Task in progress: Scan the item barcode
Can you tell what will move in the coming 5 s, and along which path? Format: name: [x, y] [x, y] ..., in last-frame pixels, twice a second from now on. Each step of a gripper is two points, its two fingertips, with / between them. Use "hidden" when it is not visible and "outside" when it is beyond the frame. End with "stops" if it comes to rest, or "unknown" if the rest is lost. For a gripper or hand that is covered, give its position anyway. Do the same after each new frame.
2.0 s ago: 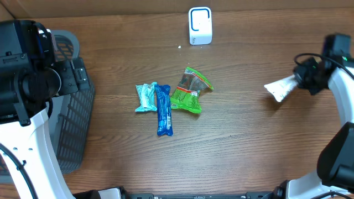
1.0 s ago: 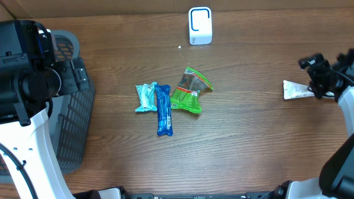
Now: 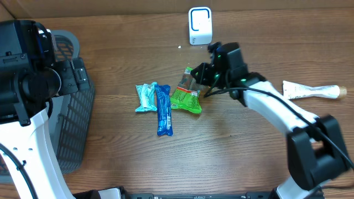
green Haribo candy bag: [191, 91] [190, 93] [193, 93] [191, 93] [190, 94] [201, 97] [212, 100] [215, 101] [217, 101] [223, 86] [229, 62]
robot's right gripper: [191, 75]/[191, 75] [192, 96]/[194, 97] [193, 76]/[212, 86] [200, 84]/[218, 94] [187, 85]/[195, 89] [197, 92]/[197, 92] [206, 83]/[216, 82] [212, 93]/[230, 86] [219, 98]/[221, 97] [226, 86]/[226, 86] [229, 58]/[229, 58]

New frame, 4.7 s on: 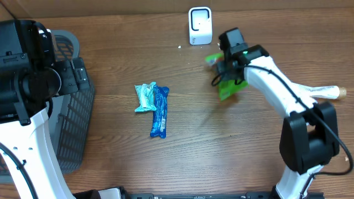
green Haribo candy bag: [226, 75] [231, 53] [238, 56] [222, 61] [215, 55] [213, 46] [223, 55] [233, 64] [239, 72] [227, 77] [221, 88]
robot's right gripper: [230, 71]/[230, 71] [231, 53]/[231, 53] [241, 60]/[241, 60] [233, 60]/[233, 60] [219, 54]/[219, 54] [221, 45]/[221, 45] [229, 44]/[229, 44] [236, 55]/[236, 55] [246, 68]/[246, 68] [201, 95]/[215, 85] [201, 71]/[223, 62]

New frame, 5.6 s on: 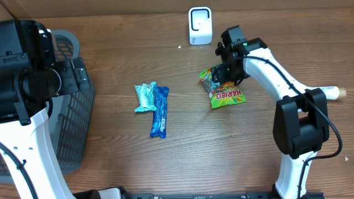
green Haribo candy bag: [222, 88] [225, 85] [221, 69] [191, 24] [188, 24] [196, 30] [197, 34] [208, 37] [233, 37] [285, 46] [291, 67]
robot's right gripper: [216, 82]/[234, 76] [221, 87]/[227, 85] [219, 69]/[220, 69] [200, 16]/[200, 16] [194, 29]/[194, 29] [202, 27]/[202, 27] [204, 36]/[204, 36] [203, 36]/[204, 36] [206, 39]/[206, 39] [288, 45]/[288, 45] [294, 62]/[302, 71]

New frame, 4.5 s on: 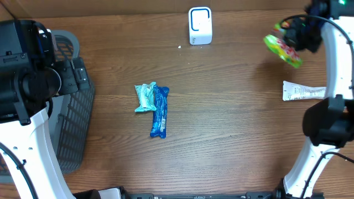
green Haribo candy bag: [285, 46] [291, 67] [289, 70] stops
dark blue snack packet: [160, 112] [160, 112] [160, 112] [160, 112] [160, 112] [160, 112] [162, 111] [167, 111] [174, 110] [180, 109] [189, 104]
robot's right gripper: [288, 45]/[288, 45] [294, 62]/[302, 71] [280, 53]/[296, 67] [213, 61]/[233, 65] [166, 93]/[183, 89] [158, 91]/[170, 87] [162, 93]/[171, 91] [198, 95]/[213, 92] [180, 99]/[194, 90] [166, 134]/[175, 121] [167, 107]/[179, 96]

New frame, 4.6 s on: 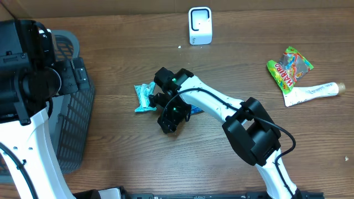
dark blue snack packet: [181, 109] [191, 103] [201, 97] [207, 94] [207, 94] [207, 94] [207, 85] [205, 75] [210, 64] [220, 17] [219, 8]
robot's right gripper: [166, 133]/[175, 120] [172, 99]/[185, 90] [193, 74]/[207, 72] [210, 79]/[225, 81] [204, 86]/[217, 90] [207, 88]/[214, 91] [208, 88]/[208, 88] [204, 77]/[204, 77] [207, 63]/[207, 63] outside outside

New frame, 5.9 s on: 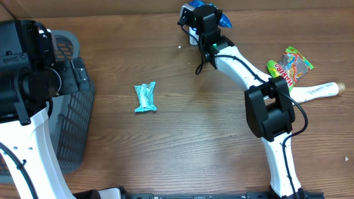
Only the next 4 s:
dark blue snack packet: [211, 14] [209, 19] [212, 16] hidden [285, 66] [295, 73] [305, 80] stops
robot's right gripper: [209, 9]/[209, 9] [208, 16]/[208, 16] [212, 13]/[212, 13] [232, 6]/[232, 6] [294, 53]/[294, 53] [317, 71]/[319, 78] [290, 51]/[302, 67] [208, 64]/[222, 67] [145, 92]/[147, 91]

